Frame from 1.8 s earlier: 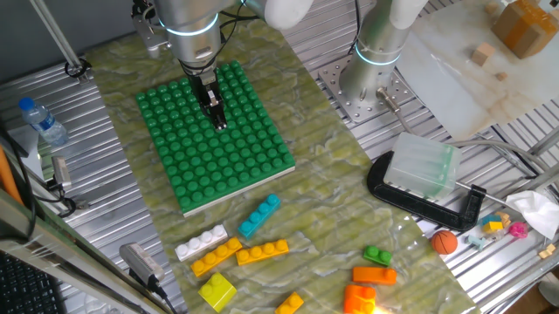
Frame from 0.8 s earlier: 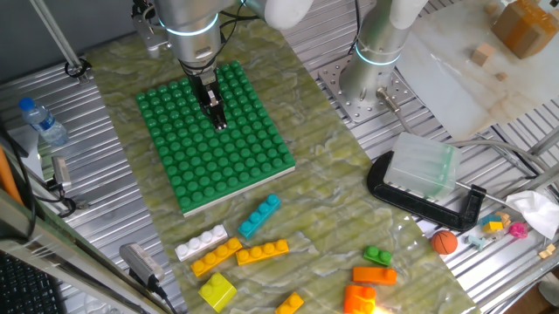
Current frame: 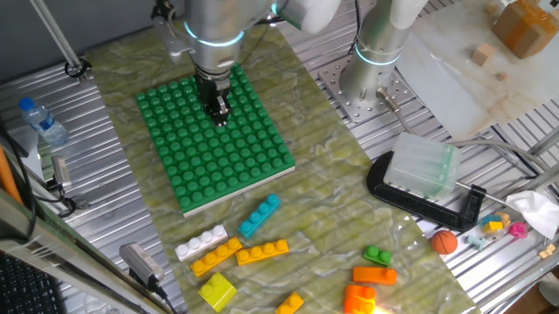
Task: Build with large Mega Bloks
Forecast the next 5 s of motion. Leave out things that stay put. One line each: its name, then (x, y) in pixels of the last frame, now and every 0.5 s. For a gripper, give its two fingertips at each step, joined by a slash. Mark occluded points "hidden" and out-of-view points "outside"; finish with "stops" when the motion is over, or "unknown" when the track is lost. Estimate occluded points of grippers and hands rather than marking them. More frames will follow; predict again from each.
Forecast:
gripper: (217, 125)/(206, 106) (212, 120)/(209, 114) (213, 113)/(213, 113) (213, 115)/(213, 115) (213, 117)/(213, 117) (213, 117)/(213, 117) (213, 117)/(213, 117) (213, 117)/(213, 117) (213, 117)/(213, 117) (211, 117)/(211, 117) (207, 120)/(207, 120)

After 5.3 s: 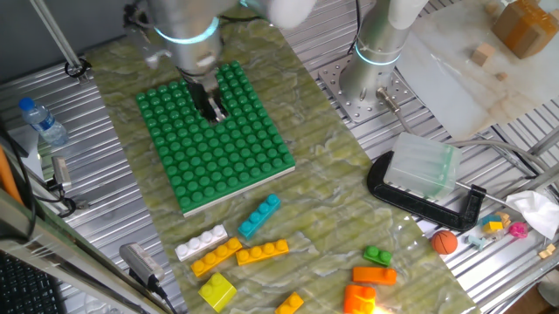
gripper: (213, 124)/(213, 124) (220, 138)/(220, 138) (224, 144)/(224, 144) (225, 144)/(225, 144) (228, 149)/(228, 149) (244, 179)/(244, 179) (249, 185)/(249, 185) (249, 185)/(249, 185) (261, 198)/(261, 198) (264, 206)/(258, 200) (269, 218)/(251, 198)

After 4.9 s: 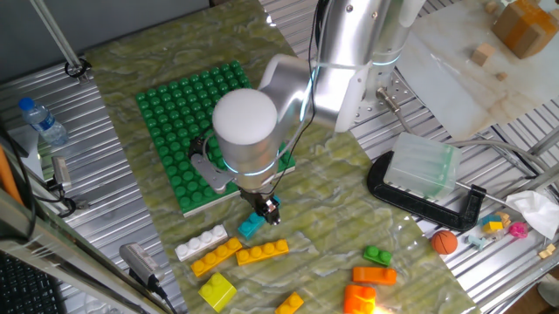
teal four-stud block: (259, 216) (259, 216) (259, 216) (259, 216) (259, 215) (260, 215) (260, 207) (254, 185) (244, 156) (238, 150) (232, 144)
gripper: (268, 218)/(251, 199) (269, 223)/(249, 201) (266, 220)/(252, 204) (263, 219)/(253, 208) (264, 219)/(254, 209) (263, 217)/(256, 210) (265, 212)/(258, 204) (257, 185)/(251, 176) (246, 159)/(240, 149) (235, 159)/(230, 150) (234, 149)/(229, 140)

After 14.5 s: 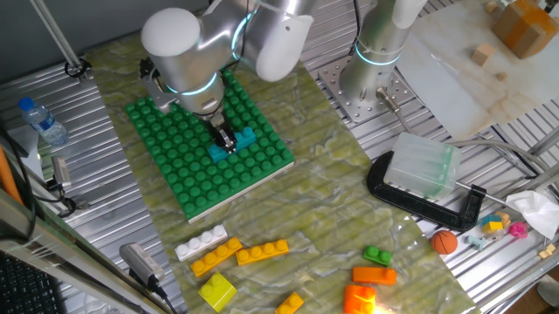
gripper: (230, 149)/(225, 142) (230, 149)/(225, 142) (230, 149)/(225, 141) (236, 146)/(223, 132) (237, 146)/(220, 125) (241, 134)/(235, 125) (240, 129)/(240, 129) (239, 130)/(239, 130) (243, 129)/(243, 129) (239, 121)/(239, 121) (237, 134)/(237, 134)

